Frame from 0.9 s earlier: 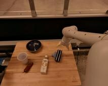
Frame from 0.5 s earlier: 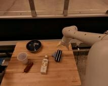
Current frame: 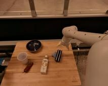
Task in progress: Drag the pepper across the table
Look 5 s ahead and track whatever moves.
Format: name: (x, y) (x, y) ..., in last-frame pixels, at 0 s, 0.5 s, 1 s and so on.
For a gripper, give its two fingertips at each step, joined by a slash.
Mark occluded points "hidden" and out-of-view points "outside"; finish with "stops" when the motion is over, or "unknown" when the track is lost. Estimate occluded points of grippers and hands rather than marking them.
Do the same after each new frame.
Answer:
robot's right gripper: (58, 48)/(68, 50) (58, 48)/(68, 50) (57, 48)/(67, 50) (50, 50)/(60, 51) (41, 54)/(52, 53) (38, 56)/(49, 54) (35, 58)/(46, 55) (25, 66)/(37, 62) (25, 66)/(37, 62) (24, 69)/(34, 64) (22, 71)/(33, 66)

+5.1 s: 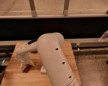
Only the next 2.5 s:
dark red pepper: (28, 67) (28, 67) (31, 62) (35, 56) (43, 51) (51, 49)
robot's right gripper: (23, 71)/(33, 67) (27, 70)/(30, 68) (30, 66)/(31, 65) (35, 58)/(36, 58) (42, 51)/(43, 51) (51, 50)/(51, 50)

